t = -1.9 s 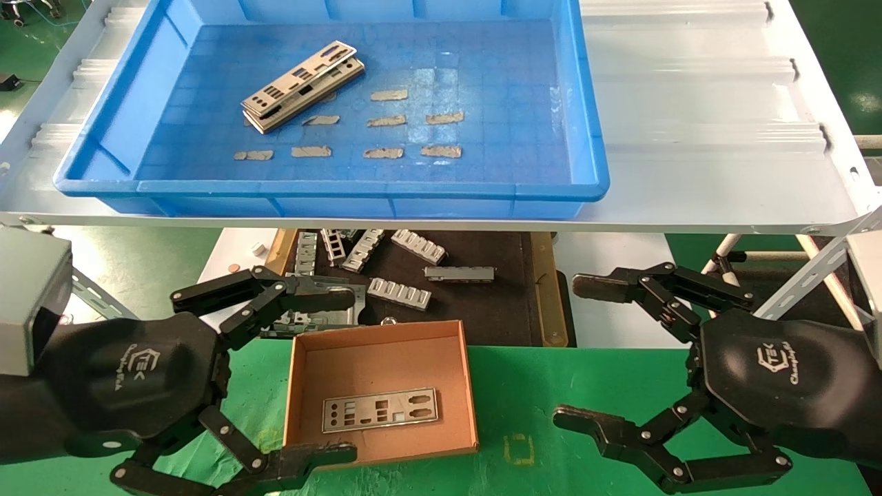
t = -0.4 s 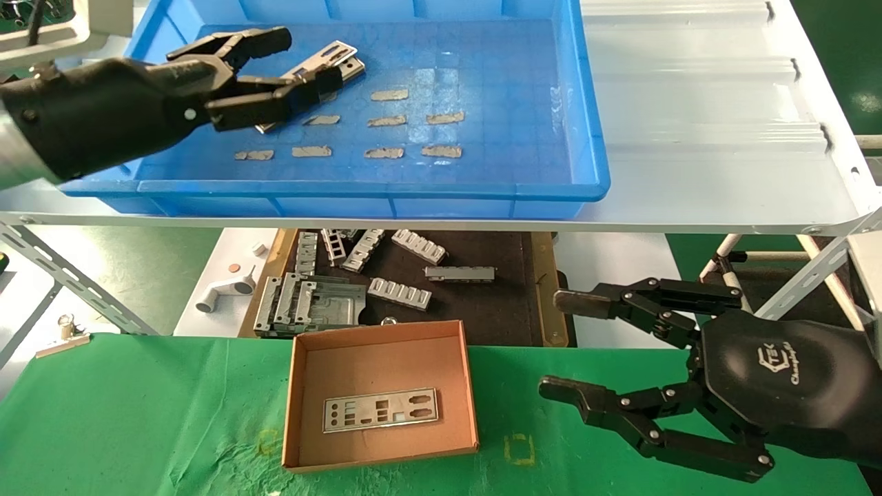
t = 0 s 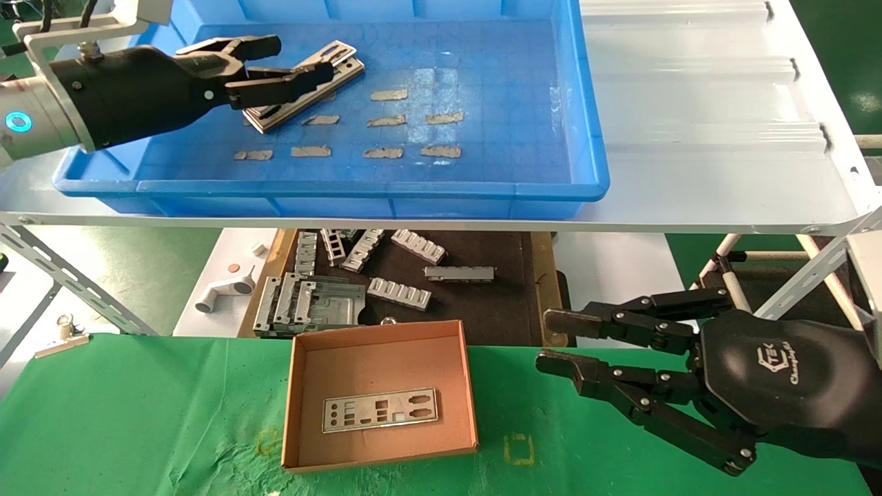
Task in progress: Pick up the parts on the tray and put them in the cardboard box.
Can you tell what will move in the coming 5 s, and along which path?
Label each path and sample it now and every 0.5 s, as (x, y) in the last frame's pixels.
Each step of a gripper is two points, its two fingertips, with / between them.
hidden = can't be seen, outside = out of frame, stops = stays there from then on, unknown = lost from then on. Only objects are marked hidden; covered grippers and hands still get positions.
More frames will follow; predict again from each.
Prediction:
silver metal I/O shield plate: (299, 79) (299, 79) (299, 79) (299, 79) (297, 78) (296, 76) (295, 53) (322, 64) (340, 205) (354, 363) (373, 397)
robot's left gripper: (319, 68)/(277, 43) (306, 63)/(260, 42) (312, 73)/(268, 51) (312, 82)/(270, 60) (312, 84)/(279, 67) (309, 76)/(290, 66) (307, 51)/(291, 41) (330, 60)/(318, 38) (337, 179)/(332, 148) (354, 372)/(356, 339) (381, 402)/(379, 377)
robot's right gripper: (569, 386)/(575, 335) (568, 366)/(569, 351) stops

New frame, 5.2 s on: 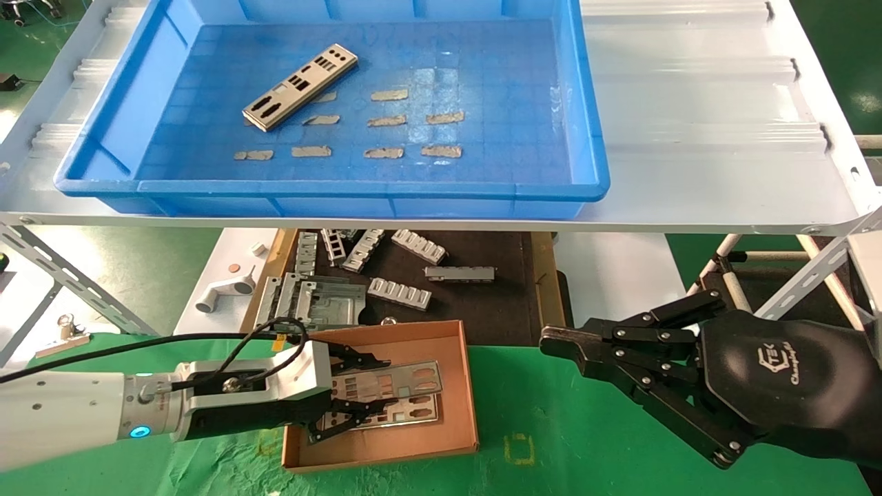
silver metal I/O shield plate: (380, 386) (382, 404) stops
robot's left gripper: (386, 396)/(383, 372) (385, 401)/(382, 373) (385, 404)/(379, 353) (389, 399)/(378, 329) (385, 395)/(374, 312) (370, 406)/(364, 305) (348, 436)/(350, 312) stops
robot's right gripper: (568, 362)/(568, 355) (568, 362)/(568, 355) (568, 362)/(568, 355) (567, 370)/(570, 348) (572, 398)/(579, 326) (584, 429)/(594, 308) (591, 441)/(602, 302) stops

